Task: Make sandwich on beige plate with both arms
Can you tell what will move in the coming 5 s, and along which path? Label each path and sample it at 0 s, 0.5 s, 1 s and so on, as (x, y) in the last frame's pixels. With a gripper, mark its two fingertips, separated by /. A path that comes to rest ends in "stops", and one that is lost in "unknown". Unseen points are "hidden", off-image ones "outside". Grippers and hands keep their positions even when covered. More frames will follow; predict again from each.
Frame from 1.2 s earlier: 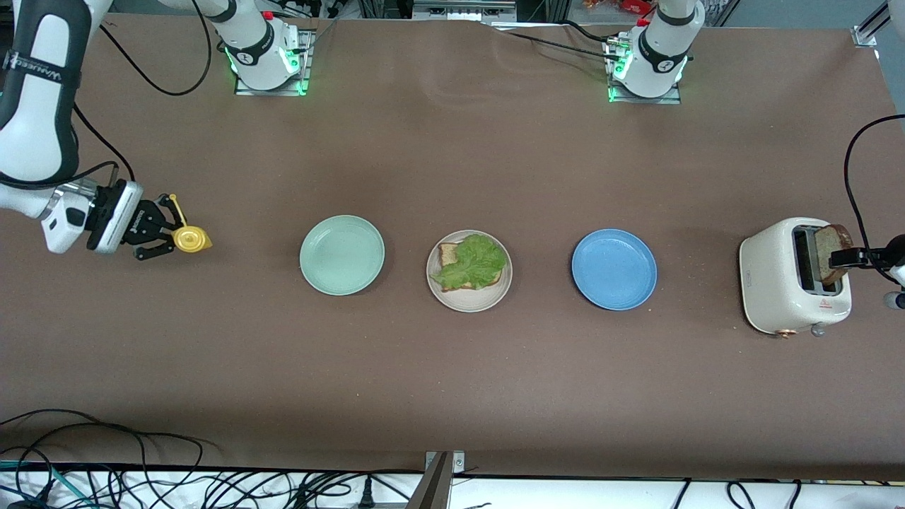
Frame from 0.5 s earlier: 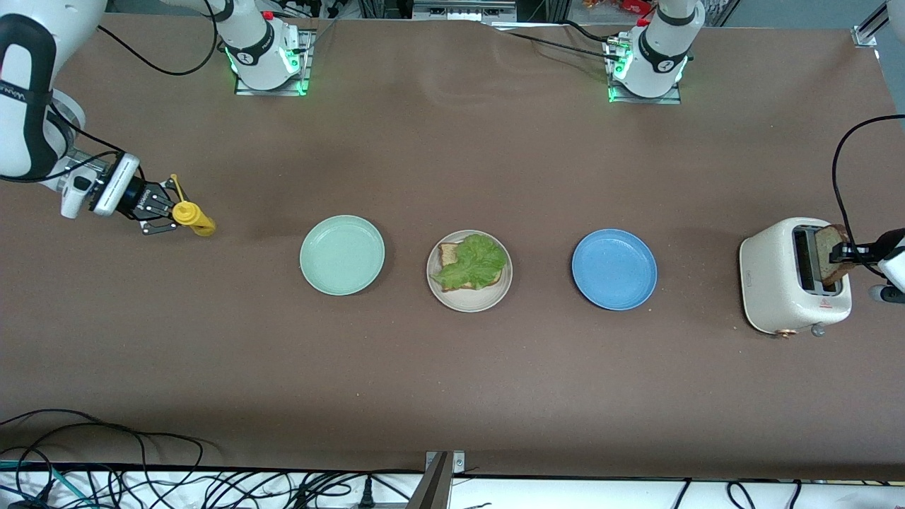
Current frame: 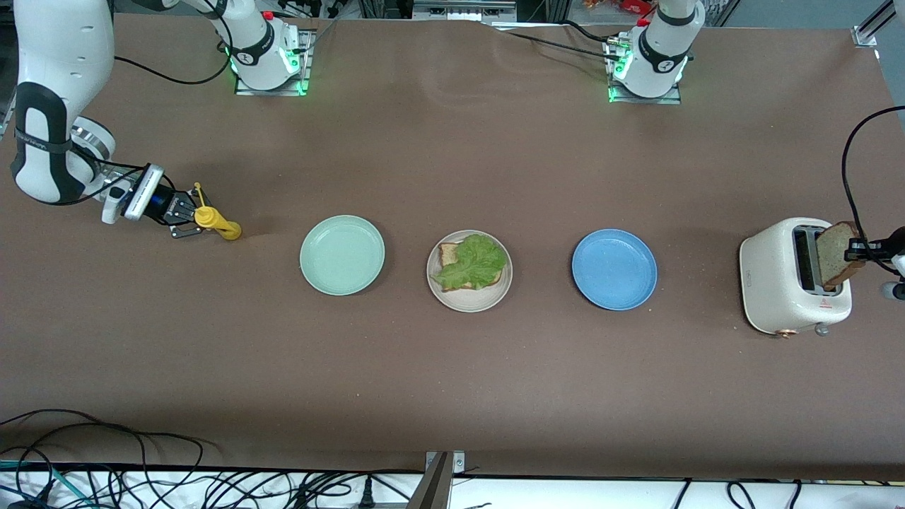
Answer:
slice of bread: (841, 253) (769, 249) (658, 241) (530, 240) (470, 252) (461, 262) (458, 266) stops
robot's left gripper: (847, 255)/(853, 256) (827, 246)/(832, 247) (673, 241)/(677, 242) (547, 249)/(550, 249) (481, 256)/(484, 256) (467, 266)/(470, 266) (477, 274)/(489, 275) (528, 286)/(558, 291) (612, 276)/(649, 283) (691, 246)/(738, 252) (720, 215)/(769, 215)
robot's right gripper: (226, 228)/(227, 226) (225, 232)/(227, 227) (208, 241)/(221, 211) (138, 237)/(150, 201) (95, 250)/(108, 214) (81, 244)/(107, 229) (106, 234)/(153, 241) (129, 229)/(172, 246) (126, 216)/(171, 232) (126, 220)/(171, 236) (115, 221)/(160, 237)

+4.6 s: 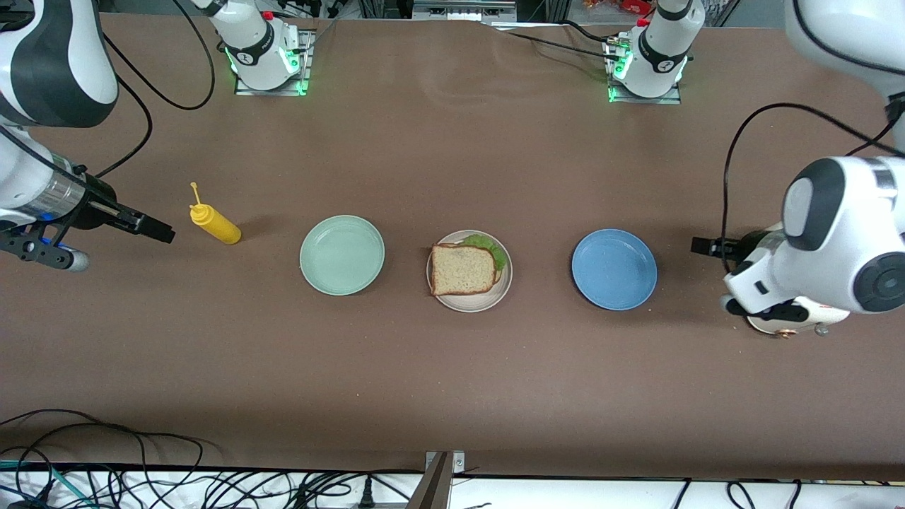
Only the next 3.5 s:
robot's left gripper: (698, 242)/(745, 247) (722, 211)/(770, 210) (714, 187)/(762, 187) (750, 186)/(805, 184) (762, 183)/(819, 188) stops

